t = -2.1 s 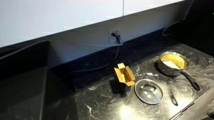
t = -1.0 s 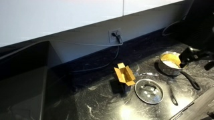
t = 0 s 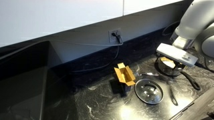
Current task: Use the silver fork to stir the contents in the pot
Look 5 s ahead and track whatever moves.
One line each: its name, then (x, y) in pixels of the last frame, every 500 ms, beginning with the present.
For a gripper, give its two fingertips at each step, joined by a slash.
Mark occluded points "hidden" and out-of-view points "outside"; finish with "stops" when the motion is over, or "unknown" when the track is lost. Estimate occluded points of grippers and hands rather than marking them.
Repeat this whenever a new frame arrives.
silver fork: (147, 74) (147, 74) (147, 74) (147, 74) (147, 74) (147, 74) (147, 74) (146, 75) (149, 72) (156, 68) (164, 63)
gripper: (172, 69)/(157, 61) (170, 73)/(159, 64) (160, 77)/(153, 68) (155, 76)/(150, 67) (158, 76)/(152, 67) (158, 78)/(152, 69) (156, 78)/(152, 72) (154, 76)/(153, 74) (152, 73)/(151, 71) (158, 65)/(157, 63) (171, 63)/(169, 61)

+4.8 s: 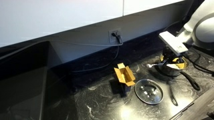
silver fork: (159, 65) (170, 61) (180, 58) (188, 55) (187, 48) (185, 44) (180, 51) (175, 58) (172, 61) stops
gripper: (165, 64)/(163, 63) (182, 57)/(180, 56) (193, 50)/(191, 49) (197, 49)/(194, 47) (196, 40)/(193, 38) (201, 29)/(198, 28) (198, 35)/(195, 34) (194, 49)/(191, 48) (187, 56)/(184, 55) (184, 59)/(182, 58) (184, 59)/(182, 58)

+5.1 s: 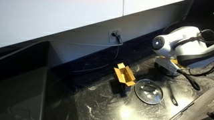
silver fork: (171, 61) (171, 60) (171, 60) (171, 60) (171, 60) (169, 60) (167, 60) (166, 60) (166, 60) (169, 60) (169, 59)
gripper: (184, 59)/(182, 58) (184, 57)/(182, 56) (180, 56)/(178, 55) (177, 56)/(175, 55) (182, 51)/(180, 51) (180, 52)/(178, 52) (175, 54)/(173, 53) (173, 57)/(171, 56) (177, 56)/(175, 55) (180, 52)/(177, 51) (176, 47)/(175, 46)

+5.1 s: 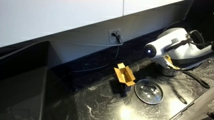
silver fork: (169, 59) (180, 52) (191, 44) (193, 47) (183, 56) (167, 65) (157, 68) (149, 70) (146, 74) (147, 77) (147, 76)
gripper: (176, 47)/(174, 46) (181, 45)/(179, 44) (202, 32)/(199, 31) (205, 41)/(202, 40) (192, 52)/(189, 51) (178, 62)/(177, 60) (167, 56)/(166, 54) (159, 66)/(158, 64) (155, 70)/(154, 68) (155, 74)/(150, 67) (162, 69)/(153, 59)

